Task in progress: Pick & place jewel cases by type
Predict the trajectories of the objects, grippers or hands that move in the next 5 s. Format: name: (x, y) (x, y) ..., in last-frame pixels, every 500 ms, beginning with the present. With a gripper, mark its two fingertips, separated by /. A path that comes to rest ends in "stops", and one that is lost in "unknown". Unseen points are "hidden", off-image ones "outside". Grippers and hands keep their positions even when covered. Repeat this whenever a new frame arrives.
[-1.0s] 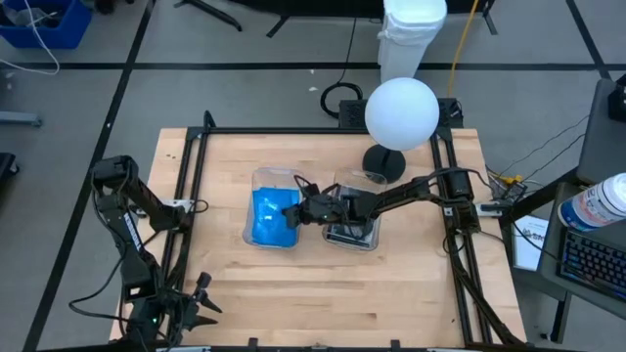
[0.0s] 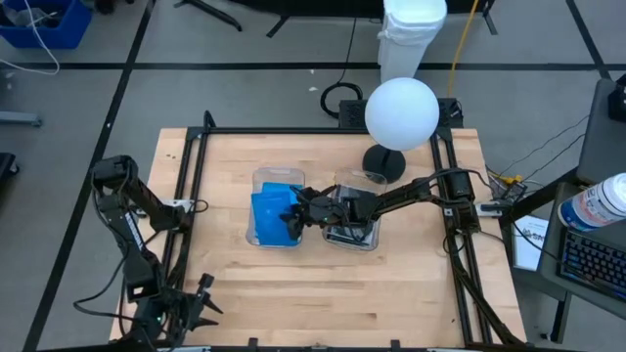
robot's left gripper: (223, 317)/(218, 327) (223, 317)/(218, 327) (224, 317)/(219, 326) (256, 288)/(253, 293) (246, 235)/(246, 236) (218, 190)/(218, 190) (223, 204)/(223, 204) (229, 206)/(229, 206) (242, 218)/(242, 218) (244, 215)/(244, 216) (244, 211)/(244, 214)
robot's right gripper: (278, 213)/(284, 207) (280, 204)/(286, 196) (287, 199)/(293, 190) (301, 215)/(302, 206) (361, 215)/(361, 215) (391, 209)/(391, 209) (413, 210)/(413, 210) (406, 208)/(406, 208) (400, 210)/(400, 210) (398, 205)/(398, 205) (398, 205)/(398, 205)

